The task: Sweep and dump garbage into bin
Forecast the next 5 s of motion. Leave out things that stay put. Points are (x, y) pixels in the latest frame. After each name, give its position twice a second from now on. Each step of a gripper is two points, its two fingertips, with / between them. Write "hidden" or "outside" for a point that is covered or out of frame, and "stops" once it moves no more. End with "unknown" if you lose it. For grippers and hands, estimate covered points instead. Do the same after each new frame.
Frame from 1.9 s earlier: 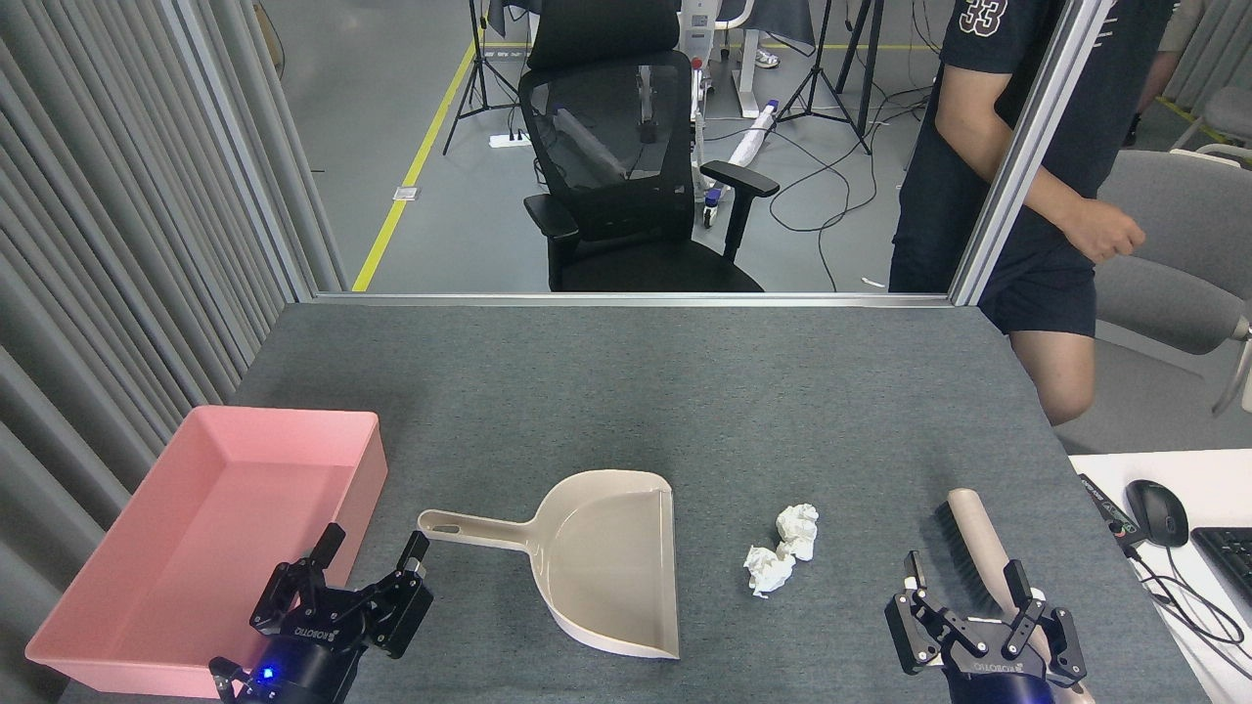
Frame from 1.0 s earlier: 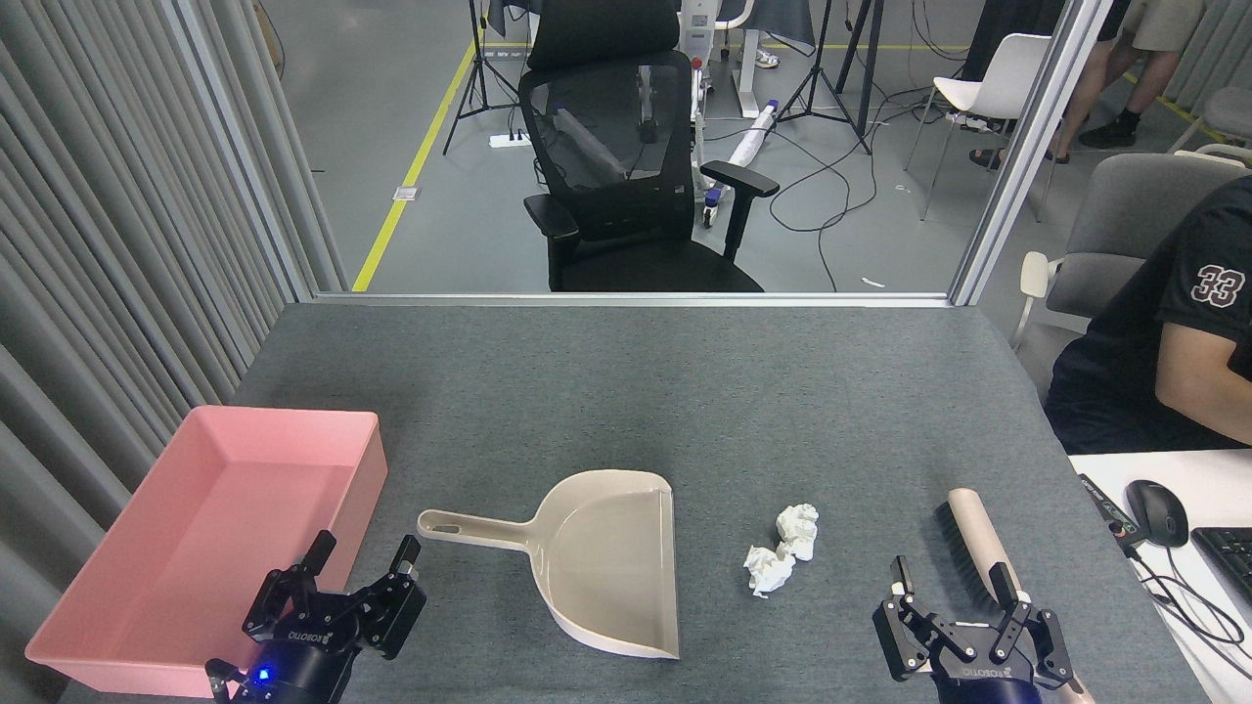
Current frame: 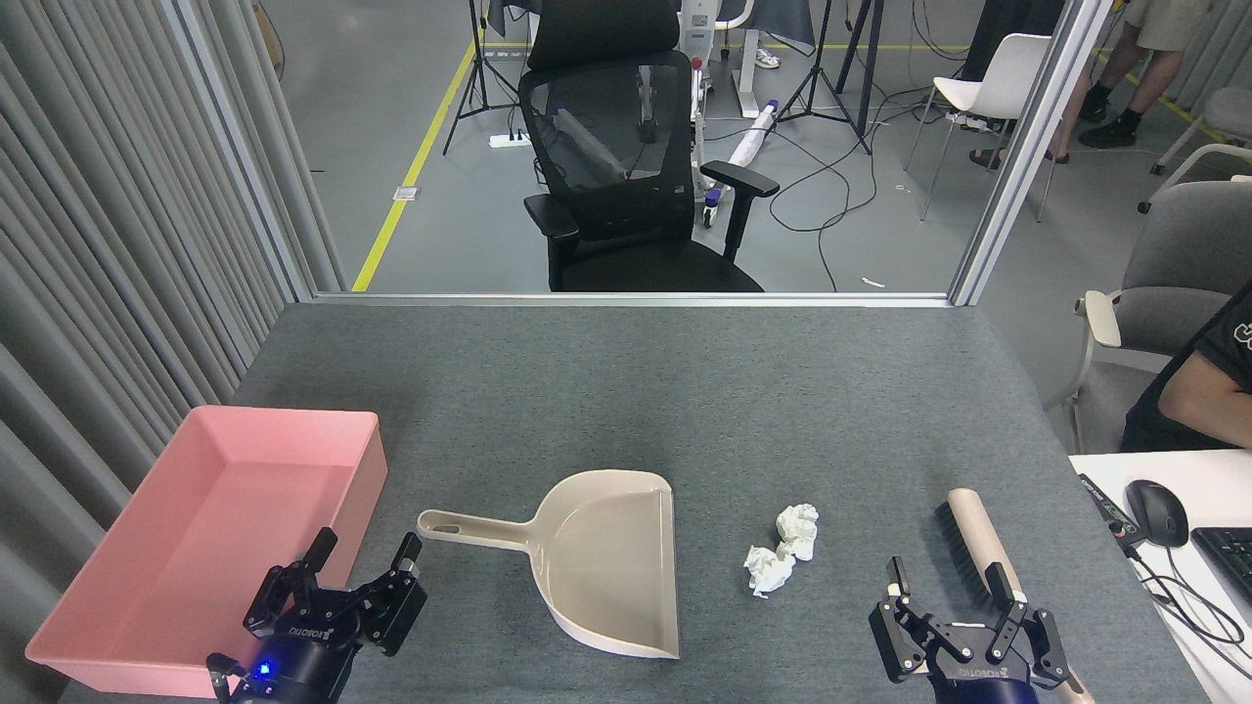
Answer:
robot's left gripper: (332, 529)/(408, 532) (335, 533)/(410, 535) (340, 538)/(415, 541) (343, 541)/(418, 543) (345, 543)/(419, 545) (347, 541)/(421, 543) (347, 541)/(421, 543) (347, 540)/(422, 543) (397, 561)/(446, 542) (447, 598)/(457, 552) (448, 593)/(457, 546)
robot's right gripper: (992, 561)/(901, 557) (1016, 584)/(925, 585) (1117, 631)/(1018, 628) (1130, 664)/(1033, 659) (1131, 672)/(1035, 667) (1120, 676)/(1026, 669) (1112, 675)/(1021, 667) (1115, 665)/(1025, 657) (1111, 658)/(1025, 651) (1108, 656)/(1026, 650) (1095, 653)/(1022, 648)

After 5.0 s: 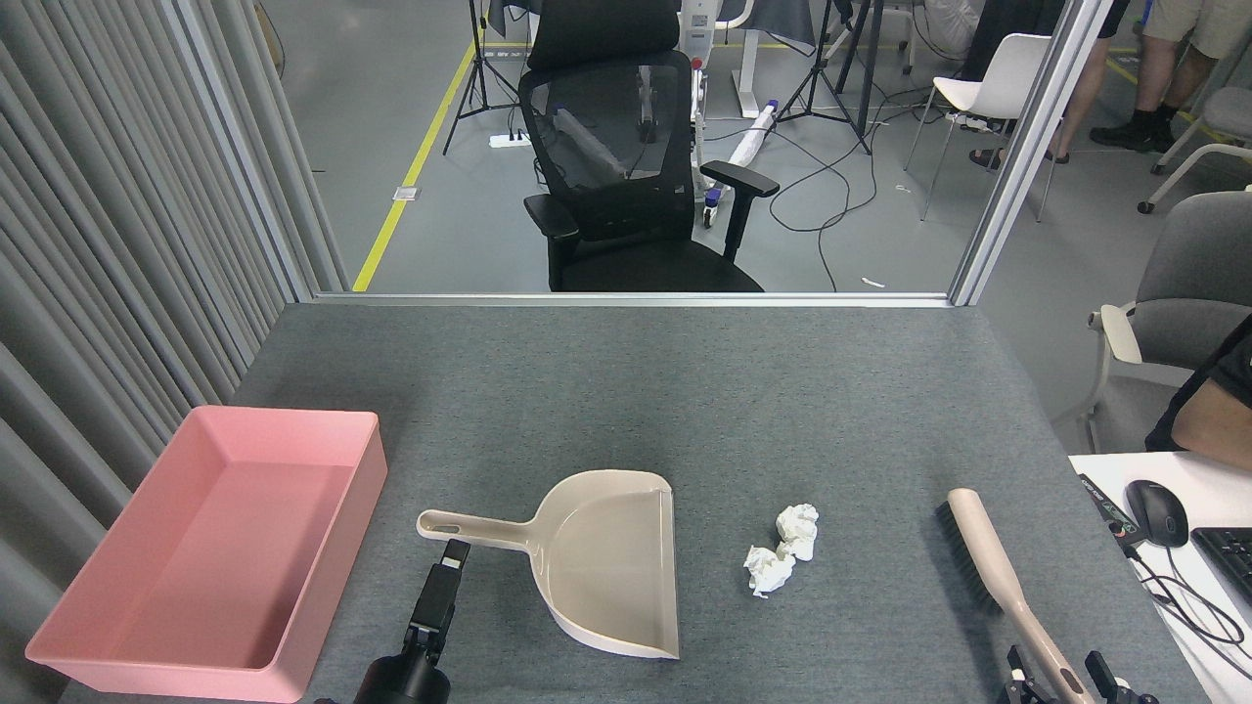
robot's left gripper: (448, 592)/(457, 545) (449, 587)/(459, 541) (449, 584)/(459, 539) (449, 581)/(458, 535) (449, 578)/(459, 532) (453, 578)/(464, 532) (465, 573)/(481, 529) (469, 557)/(484, 513) (461, 532)/(475, 487) (450, 531)/(462, 485) (452, 541)/(463, 499)
robot's right gripper: (1095, 653)/(1022, 648) (1087, 654)/(1024, 649) (1082, 652)/(1027, 648) (1064, 649)/(1024, 646) (1047, 646)/(1032, 646) (1045, 644)/(1033, 644) (1029, 640)/(1020, 640) stops

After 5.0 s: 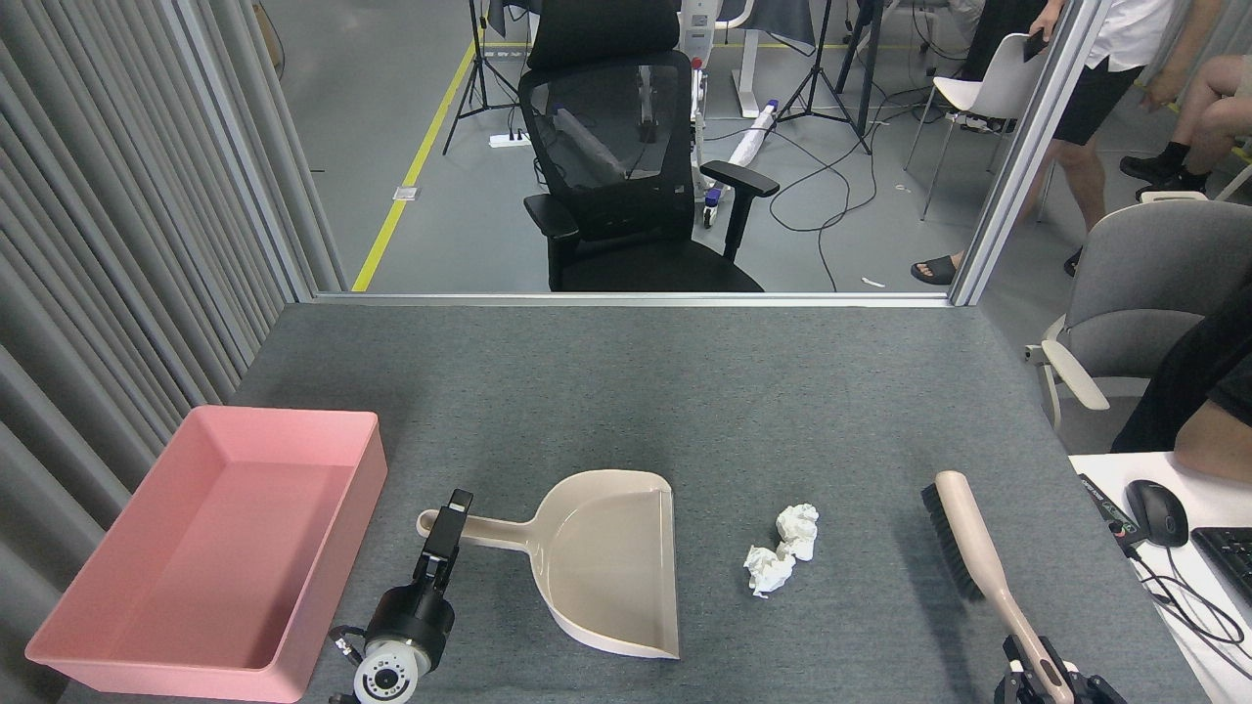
beige hand brush: (984, 569) (984, 569) (984, 568) (978, 568) (931, 575) (848, 574) (755, 558) (751, 507) (792, 562) (712, 566) (678, 526)
crumpled white paper ball: (796, 530) (796, 530) (796, 530) (796, 530) (796, 530) (766, 528) (711, 528) (673, 528) (671, 528) (644, 531) (624, 538)
crumpled white paper ball: (769, 569) (769, 569) (769, 569) (769, 569) (769, 569) (754, 571) (705, 573) (663, 569) (663, 569) (648, 571) (571, 569)
robot's left gripper: (451, 539)/(462, 496) (466, 541)/(474, 507) (473, 525)/(478, 507) (478, 518)/(480, 510) (469, 523)/(471, 516) (478, 533)/(480, 527) stops
robot's right gripper: (1034, 635)/(1024, 635) (1034, 635)/(1023, 635) (1034, 634)/(1023, 634) (1030, 635)/(1020, 635) (974, 636)/(969, 636) (900, 639)/(900, 639) (798, 622)/(798, 622) (785, 581)/(785, 581) (840, 630)/(840, 630) (738, 633)/(738, 633) (721, 598)/(721, 598)

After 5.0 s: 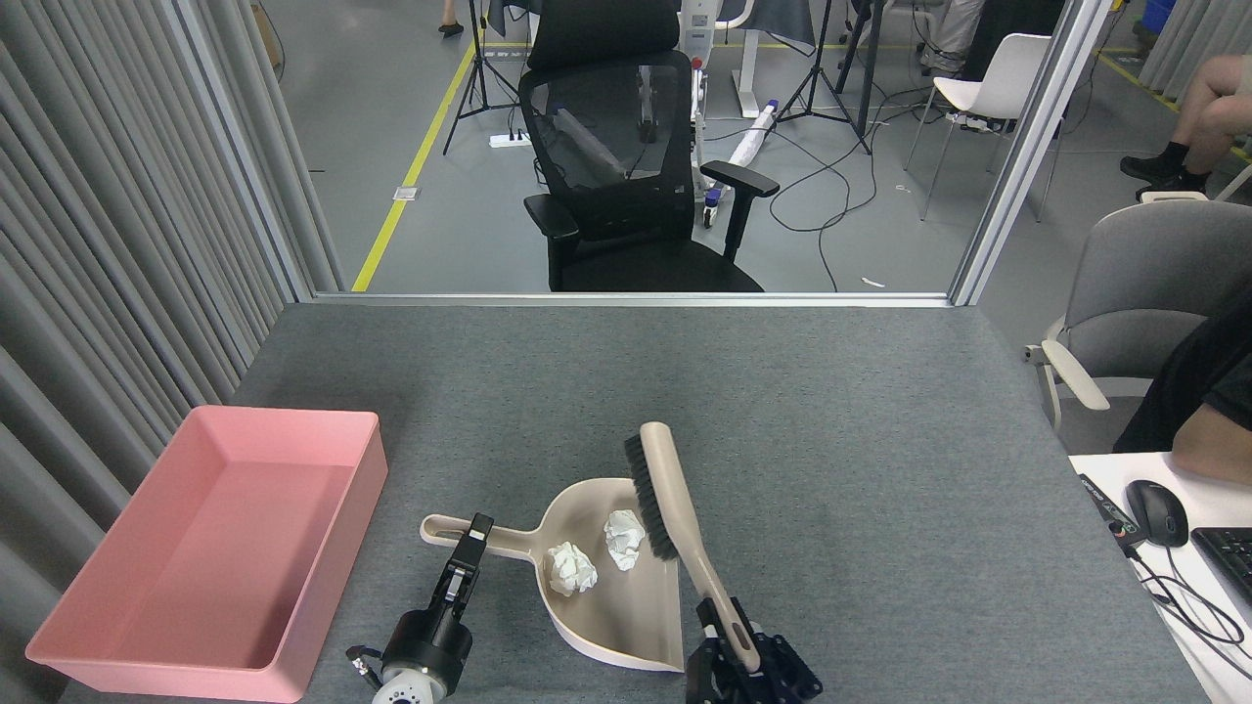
beige dustpan: (589, 567) (587, 548) (579, 513) (535, 483) (450, 452) (316, 438) (208, 494) (181, 510) (140, 493) (97, 476) (94, 458)
beige hand brush: (677, 526) (883, 549) (896, 580) (918, 594) (933, 602) stops
crumpled white paper ball: (624, 538) (622, 520) (614, 484) (575, 453) (495, 424) (363, 408) (259, 463) (228, 477) (190, 462) (174, 459) (244, 512)
crumpled white paper ball: (571, 569) (585, 542) (577, 507) (537, 476) (455, 447) (320, 436) (212, 492) (183, 510) (143, 491) (131, 490) (244, 567)
robot's left gripper: (486, 529)/(489, 522) (476, 523)/(476, 516) (466, 490)/(466, 482) (450, 459)/(450, 451) (334, 435)/(332, 426) (177, 441)/(173, 432) (55, 502)/(52, 493) (16, 518)/(13, 508) outside outside outside
robot's right gripper: (719, 598)/(719, 598) (934, 621)/(928, 621) (993, 656)/(914, 653) (998, 659)/(919, 652) (994, 632)/(916, 626) (982, 610)/(905, 605) (963, 585)/(886, 583) (941, 563)/(865, 566) stops

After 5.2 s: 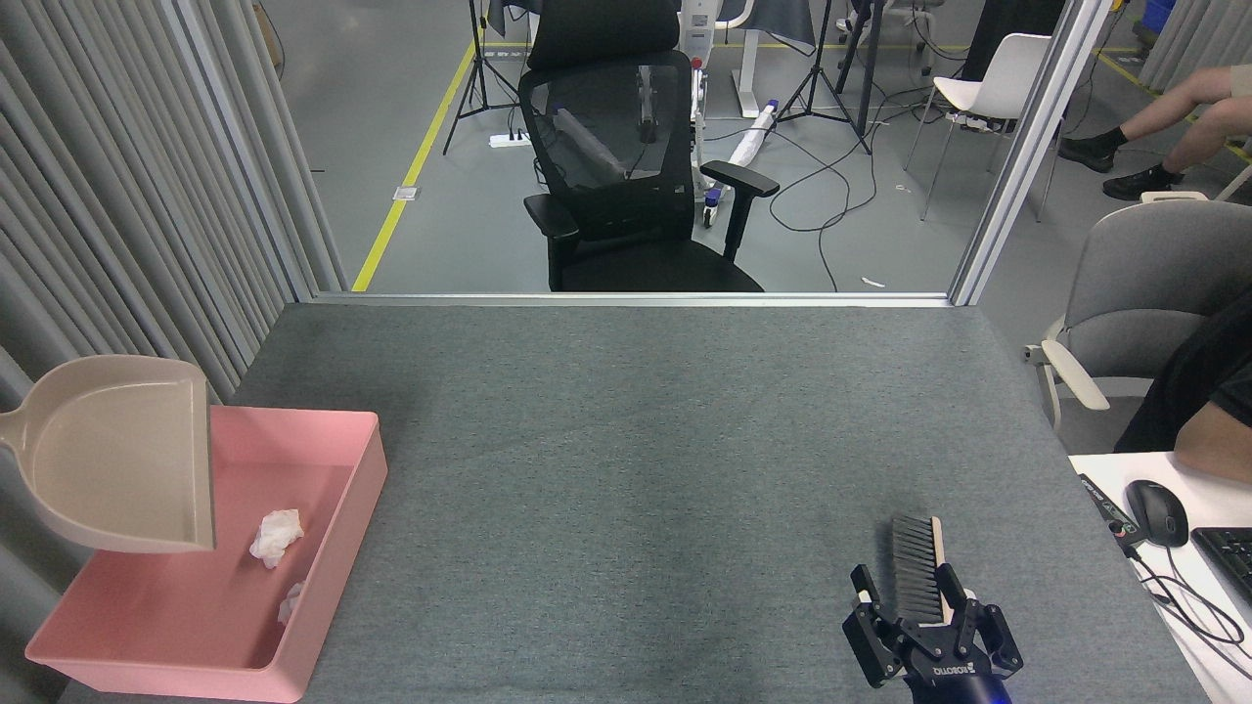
beige dustpan: (92, 450) (247, 364) (496, 457) (574, 524) (583, 527) (588, 529) stops
robot's left gripper: outside (87, 341)/(84, 331) (413, 424)/(415, 415) (465, 492)/(467, 483) (474, 495)/(475, 485) (479, 500)/(482, 476) (468, 532)/(476, 486) (436, 573)/(452, 527) (392, 534)/(440, 507) (393, 500)/(467, 498) (399, 502)/(476, 505)
robot's right gripper: (941, 563)/(864, 565) (953, 566)/(876, 567) (970, 575)/(892, 575) (978, 583)/(899, 582) (978, 587)/(900, 585) (985, 589)/(905, 586) (988, 590)/(908, 588) (989, 582)/(908, 579) (974, 505)/(888, 503) (923, 497)/(839, 493) (898, 500)/(814, 495)

